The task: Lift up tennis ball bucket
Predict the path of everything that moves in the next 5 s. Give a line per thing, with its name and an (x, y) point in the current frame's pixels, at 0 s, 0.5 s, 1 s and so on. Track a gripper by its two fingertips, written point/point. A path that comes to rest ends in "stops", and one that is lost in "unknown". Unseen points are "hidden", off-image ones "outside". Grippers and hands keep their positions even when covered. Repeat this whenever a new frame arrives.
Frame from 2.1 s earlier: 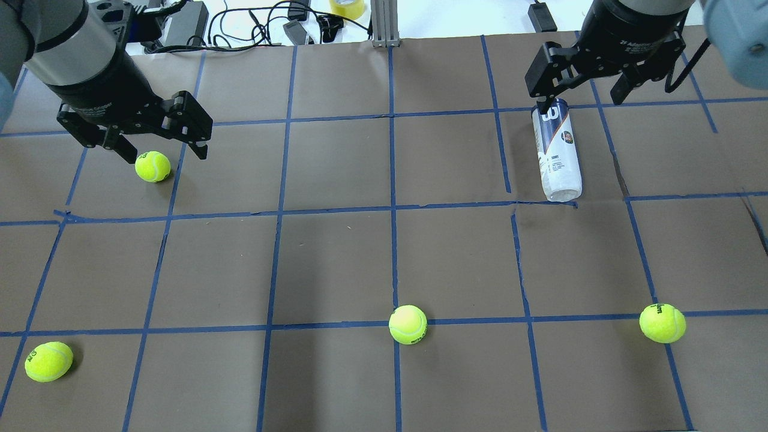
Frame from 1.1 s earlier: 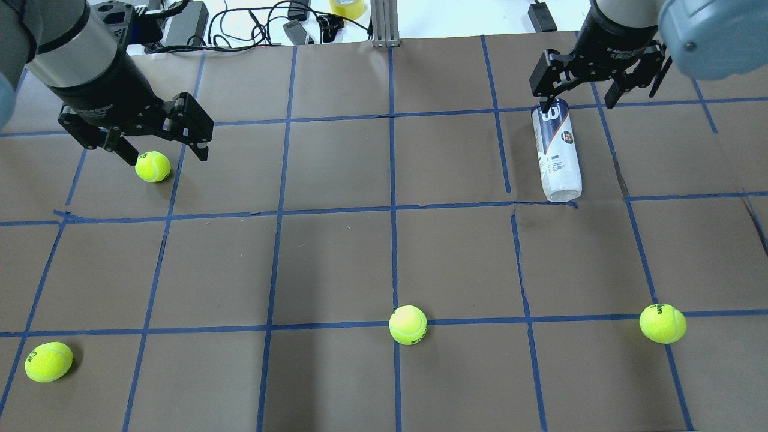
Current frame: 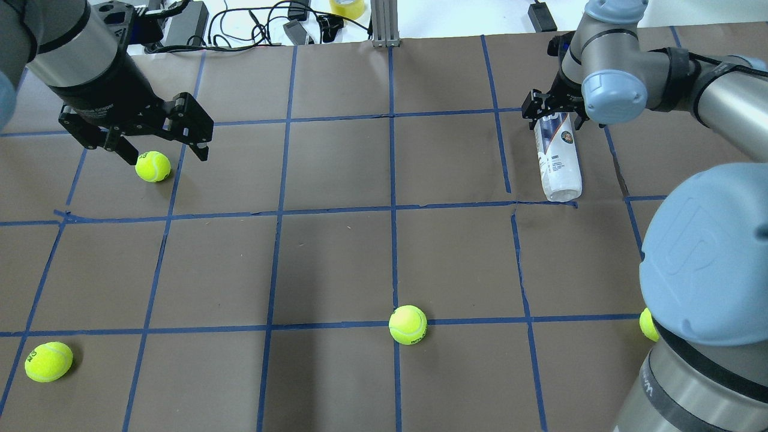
white and blue tennis ball can: (557, 150) (557, 150) (556, 151) (558, 149) (541, 138) (517, 125) (483, 122) (445, 130) (412, 137) (381, 140) (372, 140)
robot's right gripper: (534, 126)/(576, 127) (531, 141)/(571, 142) (534, 143)/(572, 143) (538, 139)/(570, 138) (536, 131)/(569, 130) (497, 113)/(530, 110) (462, 111)/(496, 107) (426, 119)/(460, 116) (394, 124)/(429, 126) (367, 128)/(402, 132) (357, 125)/(391, 130)

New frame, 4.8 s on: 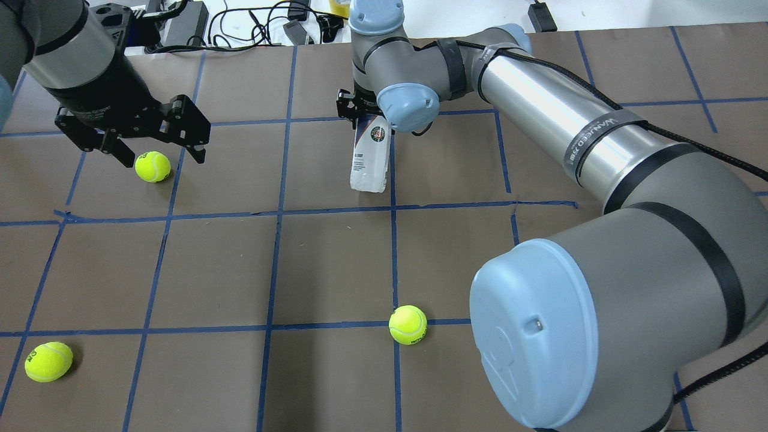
white and blue tennis ball can: (373, 139) (368, 140) (357, 148) (345, 157) (336, 164) (322, 167) (318, 161) (306, 171) (307, 177) (313, 180) (314, 187)
robot's left gripper: (135, 162)/(200, 158) (134, 162)/(199, 158) (133, 162)/(198, 158) (133, 162)/(198, 158) (133, 162)/(198, 157) (130, 161)/(195, 157) (102, 160)/(168, 158) (68, 162)/(134, 161) stops
robot's right gripper: (359, 126)/(394, 131) (355, 127)/(388, 132) (347, 134)/(377, 137) (329, 145)/(358, 139) (320, 155)/(341, 141) (301, 163)/(317, 144) (301, 165)/(312, 143) (289, 177)/(296, 155) (290, 178)/(297, 159) (299, 184)/(305, 164) (298, 198)/(301, 176)

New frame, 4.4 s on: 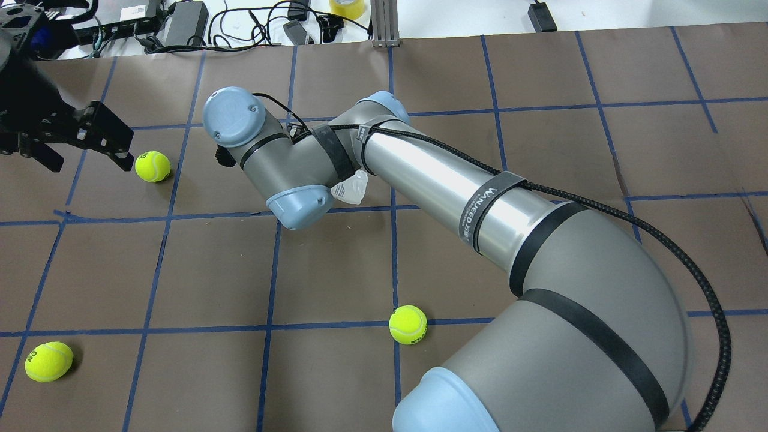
white and blue tennis ball can: (313, 179) (314, 186) (315, 193) stops
robot's left gripper: (63, 167)/(128, 165) (65, 167)/(130, 165) (66, 167)/(131, 165) (66, 166)/(132, 164) (68, 166)/(133, 164) (68, 168)/(133, 166) (107, 164)/(163, 156) (171, 161)/(212, 145) (211, 167)/(243, 150) (234, 176)/(261, 158) (246, 186)/(271, 167)
robot's right gripper: (299, 182)/(305, 162) (297, 196)/(299, 174) (303, 208)/(306, 181) (304, 218)/(308, 179) (306, 211)/(311, 171) (346, 152)/(358, 112) (421, 100)/(448, 61) (459, 88)/(507, 57) (490, 78)/(552, 59) (516, 86)/(582, 76) (541, 97)/(607, 91)

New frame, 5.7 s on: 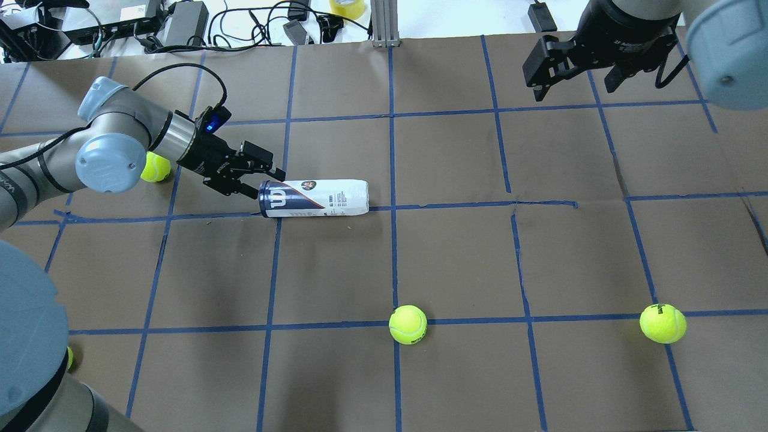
white and blue tennis ball can: (314, 198) (314, 198) (317, 190) (320, 181) (322, 172) (312, 159) (300, 146) (289, 134) (297, 128) stops
robot's left gripper: (258, 194)/(283, 178) (269, 196)/(293, 182) (280, 192)/(288, 187) (283, 180)/(283, 180) (295, 153)/(295, 153) (302, 139)/(302, 139) (287, 118)/(287, 118) (288, 109)/(288, 109) (297, 106)/(297, 106) (284, 111)/(314, 106) (278, 104)/(325, 96)

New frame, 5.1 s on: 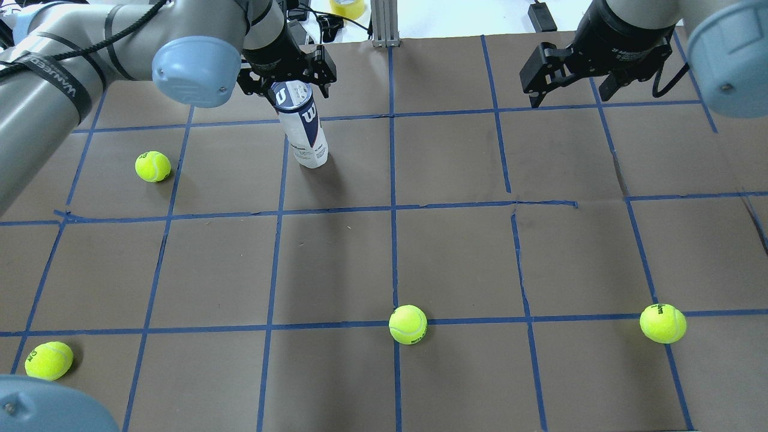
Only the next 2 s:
robot's left gripper: (276, 101)/(323, 94) (239, 99)/(294, 95) (183, 108)/(241, 106) (153, 125)/(212, 122) (139, 127)/(199, 125)
robot's right gripper: (535, 101)/(599, 96) (537, 98)/(602, 92) (538, 88)/(604, 82) (540, 93)/(606, 87) (542, 114)/(609, 109)

